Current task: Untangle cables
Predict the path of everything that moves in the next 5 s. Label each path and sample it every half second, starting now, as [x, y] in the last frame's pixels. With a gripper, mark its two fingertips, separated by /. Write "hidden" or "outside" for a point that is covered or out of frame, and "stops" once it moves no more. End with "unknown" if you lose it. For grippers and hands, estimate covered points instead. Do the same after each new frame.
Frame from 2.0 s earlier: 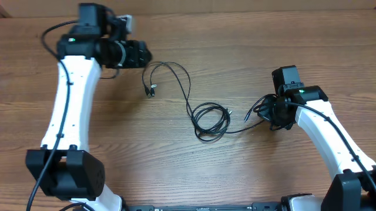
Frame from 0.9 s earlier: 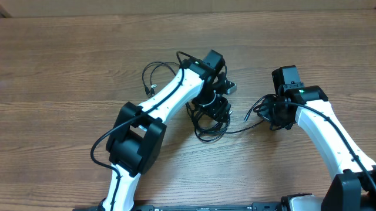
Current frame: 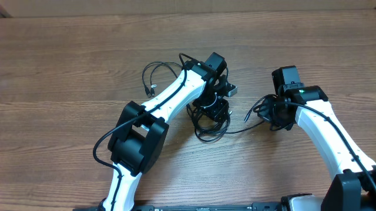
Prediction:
short black cable: [211, 121] [211, 121] [211, 119] [211, 117] [210, 102] [214, 101] [216, 102] [217, 103] [219, 103] [220, 100] [215, 85]
long thick black cable: [206, 107] [206, 107] [206, 106] [206, 105] [208, 100] [208, 99] [208, 99] [208, 99] [209, 99] [209, 96] [208, 87]
thin black cable with white tag: [194, 105] [194, 105] [194, 104] [194, 103] [195, 96] [196, 94] [196, 94] [196, 94] [197, 94] [197, 90] [196, 78]
robot's left gripper: [216, 117]/[224, 121] [215, 117]/[224, 122] [216, 120]/[222, 123] [215, 112]/[215, 112] [152, 41]/[172, 41] [185, 95]/[202, 101] [194, 103]/[210, 113] [196, 114]/[217, 110] [202, 117]/[209, 114] [196, 111]/[196, 111] [197, 79]/[197, 79]
robot's right gripper: [267, 117]/[268, 118] [267, 117]/[268, 118] [267, 117]/[268, 118] [267, 118]/[268, 118] [267, 118]/[268, 118] [267, 118]/[268, 118] [267, 118]/[268, 118] [267, 118]/[268, 118] [267, 118]/[268, 118] [266, 117]/[268, 119] [260, 114]/[272, 121]

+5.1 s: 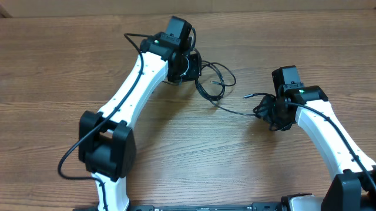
short black cable: [215, 80] [204, 72] [170, 54] [192, 65] [213, 76] [221, 80] [226, 91] [224, 110] stops
long thick black cable: [209, 84] [203, 79] [182, 66] [198, 80] [215, 94] [220, 95] [221, 103] [230, 115] [231, 116] [230, 115] [227, 112]
thin black cable with white tag: [197, 75] [189, 67] [160, 54] [178, 63] [197, 72] [207, 74] [212, 82] [209, 100] stops
robot's left gripper: [197, 75]/[197, 75] [187, 65]/[187, 65] [151, 50]/[151, 49] [182, 57]/[182, 57] [216, 60]/[216, 60] [224, 62]/[224, 62] [221, 56]/[221, 56] [166, 45]/[166, 45] [174, 66]/[185, 64] [200, 87]/[214, 86] [215, 94]/[222, 94]
robot's right gripper: [259, 114]/[272, 121] [230, 113]/[252, 117] [246, 112]/[272, 121] [230, 98]/[251, 107] [223, 90]/[241, 100] [224, 86]/[241, 96] [233, 112]/[254, 122] [249, 116]/[272, 125] [247, 116]/[272, 126] [253, 100]/[280, 112] [259, 101]/[285, 115]

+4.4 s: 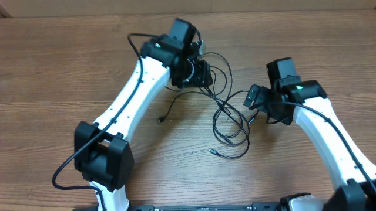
short black cable: [224, 110] [222, 109] [220, 109] [207, 57] [209, 62] [213, 68] [218, 72] [221, 71] [225, 69] [236, 90] [236, 97]
long thick black cable: [231, 116] [228, 113] [225, 109] [206, 63] [210, 67] [214, 73] [217, 79] [220, 77] [224, 74] [229, 64] [180, 55]
thin black cable with white tag: [210, 100] [208, 99] [206, 99] [201, 66] [212, 70] [216, 78] [215, 83] [218, 83] [220, 81] [233, 85] [222, 90]
robot's left gripper: [198, 84]/[212, 83] [210, 94]/[222, 92] [213, 85]/[214, 85] [222, 27]/[222, 27] [222, 29]/[222, 29] [226, 30]/[226, 30] [240, 38]/[240, 38] [246, 38]/[246, 38] [243, 42]/[243, 42] [212, 27]/[212, 27] [112, 11]/[113, 11]
robot's right gripper: [249, 101]/[276, 113] [259, 100]/[285, 115] [259, 102]/[285, 116] [245, 96]/[270, 107] [234, 76]/[255, 83] [229, 70]/[248, 76] [226, 72]/[244, 77] [227, 75]/[246, 81] [232, 61]/[249, 72] [251, 90]/[272, 105] [259, 96]/[281, 110]

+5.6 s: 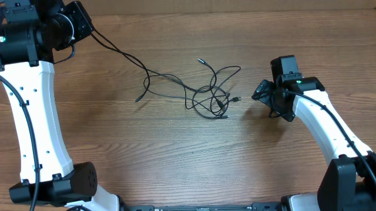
short black cable: [217, 88] [218, 90] [218, 90] [218, 90] [218, 90] [218, 90] [212, 87] [193, 71] [180, 58] [199, 57] [215, 61]
long thick black cable: [153, 72] [168, 61] [160, 78] [158, 82] [158, 82] [158, 82] [156, 81] [151, 77] [156, 82] [166, 85] [171, 86]
thin black cable with white tag: [192, 95] [193, 93] [192, 96] [192, 97] [192, 97] [192, 97] [191, 96] [187, 95] [187, 100] [188, 101] [192, 103]
robot's left gripper: [90, 22]/[90, 22] [120, 10]/[121, 9] [105, 25]/[121, 23] [152, 50]/[173, 50] [197, 82]/[216, 85] [213, 88]/[227, 94] [206, 89]/[206, 89] [188, 31]/[188, 31] [174, 15]/[174, 15] [204, 31]/[204, 31] [222, 38]/[223, 38]
robot's right gripper: [259, 96]/[282, 111] [259, 97]/[283, 112] [259, 97]/[283, 112] [259, 100]/[284, 115] [260, 103]/[285, 118] [260, 103]/[285, 118] [260, 104]/[285, 119] [260, 103]/[285, 118] [252, 99]/[277, 112] [219, 88]/[236, 90] [214, 85]/[224, 83]

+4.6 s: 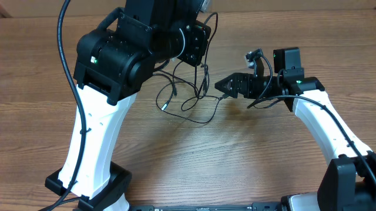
short black cable: [204, 57] [218, 62] [219, 63] [174, 65] [109, 77] [72, 87] [60, 94] [51, 101] [55, 107] [63, 107] [71, 107]
long thick black cable: [169, 85] [171, 86] [172, 89] [174, 91] stops
thin black cable with white tag: [189, 101] [193, 103] [197, 106] [201, 111] stops
robot's left gripper: [206, 33]/[207, 33] [230, 42]/[230, 42] [228, 42]/[228, 43] [174, 16]/[175, 16] [83, 23]/[83, 23] outside outside [21, 71]/[21, 71] [19, 78]/[21, 75] [15, 84]/[33, 65] [66, 62]/[91, 47]
robot's right gripper: [217, 86]/[232, 86] [214, 85]/[224, 83] [236, 94]/[259, 104] [250, 98]/[276, 108] stops

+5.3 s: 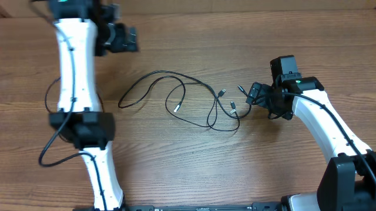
long thick black cable: [174, 91] [174, 91] [174, 91] [174, 91] [173, 88] [170, 75] [148, 65] [101, 94] [91, 102] [89, 104] [82, 107]
thin black cable with white tag: [201, 111] [201, 111] [201, 111] [201, 111] [201, 111] [201, 111] [199, 112] [183, 115] [178, 115] stops
robot's left gripper: [111, 54]/[140, 51] [136, 77]/[162, 80] [122, 93]/[151, 96] [113, 86]/[143, 87] [135, 103]/[147, 105] [138, 62]/[138, 62] outside outside outside [6, 52]/[25, 37] [86, 63]/[104, 56]
robot's right gripper: [250, 99]/[276, 109] [251, 100]/[277, 111] [250, 100]/[276, 110] [250, 100]/[276, 110] [250, 99]/[276, 109] [250, 99]/[276, 109] [250, 99]/[276, 109] [250, 99]/[276, 110] [250, 99]/[276, 110] [241, 97]/[265, 108] [224, 98]/[246, 109]

